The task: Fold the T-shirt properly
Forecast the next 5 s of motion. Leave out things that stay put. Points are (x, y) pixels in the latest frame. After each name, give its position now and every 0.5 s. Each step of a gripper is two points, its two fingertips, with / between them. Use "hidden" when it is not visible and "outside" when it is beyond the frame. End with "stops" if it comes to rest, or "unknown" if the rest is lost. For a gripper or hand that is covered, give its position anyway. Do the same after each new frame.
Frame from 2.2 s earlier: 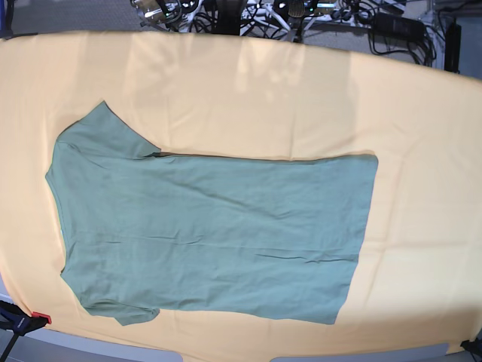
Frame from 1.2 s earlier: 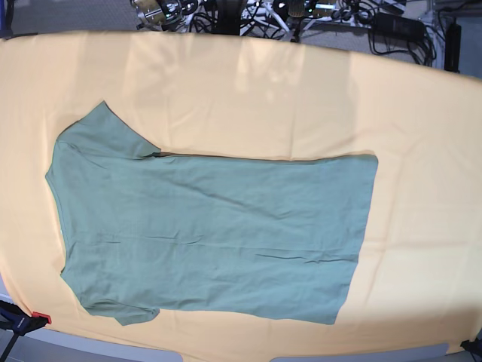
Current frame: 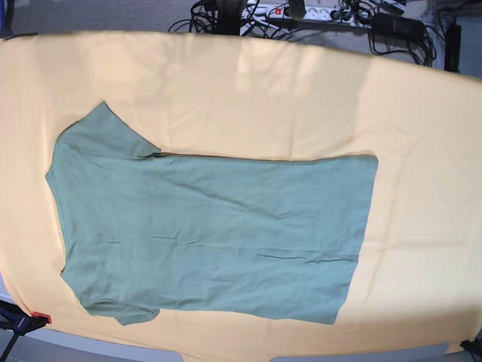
green T-shirt: (202, 229) (202, 229) (202, 229) (202, 229) (202, 229) (202, 229) (202, 229) (202, 230) (201, 228) (200, 211) (202, 184)
robot's left gripper: outside outside (340, 37)/(340, 36) (360, 114)/(360, 114) (384, 160)/(373, 132) (359, 182)/(354, 155) (342, 176)/(341, 174) (342, 177)/(341, 175) (345, 177)/(345, 175) (354, 158)/(354, 156) (362, 128)/(362, 125)
robot's right gripper: outside outside (99, 34)/(98, 35) (119, 108)/(118, 109) (131, 98)/(113, 114) (131, 92)/(112, 107) (129, 86)/(106, 106) (118, 108)/(97, 126) (95, 123)/(93, 124) (88, 94)/(87, 96) (81, 48)/(79, 50)

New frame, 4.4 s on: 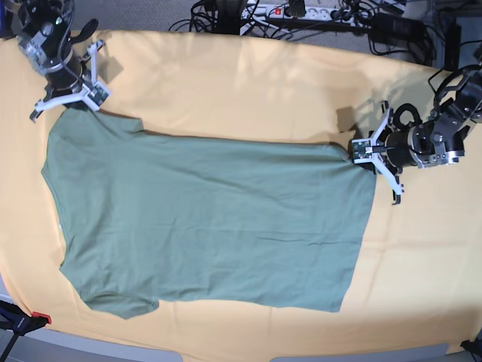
green T-shirt: (200, 216) (201, 190) (203, 163) (204, 143) (204, 153) (204, 163) (204, 170) stops
robot's left gripper: (354, 165)/(354, 163) (360, 138)/(360, 135) (368, 75)/(368, 72) (366, 71)/(367, 69) (343, 139)/(342, 137) (349, 162)/(348, 160) (356, 173)/(355, 171) (361, 171)/(353, 147) (373, 165)/(367, 140) stops
robot's right gripper: (86, 108)/(84, 109) (86, 58)/(84, 59) (73, 34)/(72, 35) (81, 50)/(79, 51) (81, 110)/(79, 112) (77, 134)/(75, 136) (75, 145)/(74, 146) (78, 152)/(58, 166) (91, 133)/(72, 151) (79, 85)/(64, 105) (67, 91)/(59, 102)

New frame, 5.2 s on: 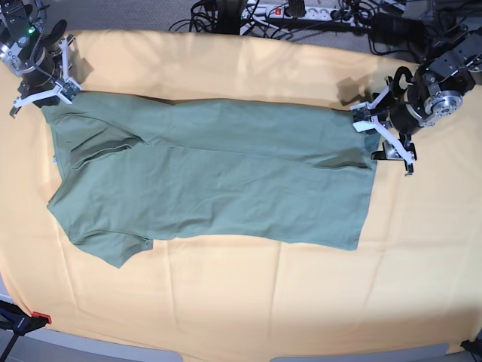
green T-shirt: (206, 172) (206, 171) (206, 171) (206, 170) (206, 170) (206, 170) (206, 170) (206, 170) (206, 169) (208, 161) (209, 152)
robot's left gripper: (372, 162)/(368, 138) (367, 151)/(365, 130) (366, 146)/(366, 119) (376, 140)/(379, 112) (377, 129)/(380, 101) (374, 149)/(374, 121) (372, 131)/(375, 105) (374, 139)/(375, 115) (368, 137)/(368, 135) (378, 123)/(378, 121) (382, 103)/(382, 101)
robot's right gripper: (64, 93)/(54, 104) (54, 102)/(52, 104) (58, 98)/(49, 108) (58, 97)/(49, 107) (57, 99)/(47, 108) (57, 99)/(47, 108) (57, 99)/(47, 108) (57, 99)/(47, 108) (53, 101)/(50, 104) (44, 92)/(43, 93) (55, 71)/(54, 73)

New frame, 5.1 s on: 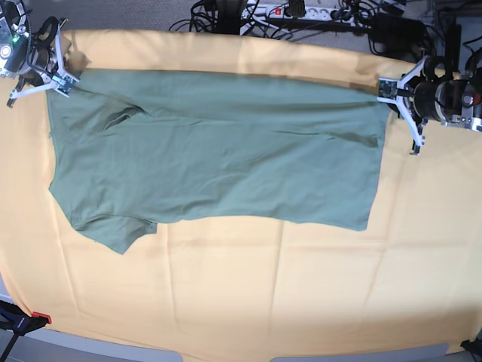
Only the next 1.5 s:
green T-shirt: (209, 151) (206, 124) (206, 121) (206, 115)
robot's left gripper: (386, 99)/(386, 97) (388, 75)/(388, 73) (382, 70)/(383, 68) (388, 88)/(394, 58)
robot's right gripper: (55, 67)/(54, 69) (46, 36)/(44, 38) (41, 56)/(39, 58) (55, 50)/(37, 73)

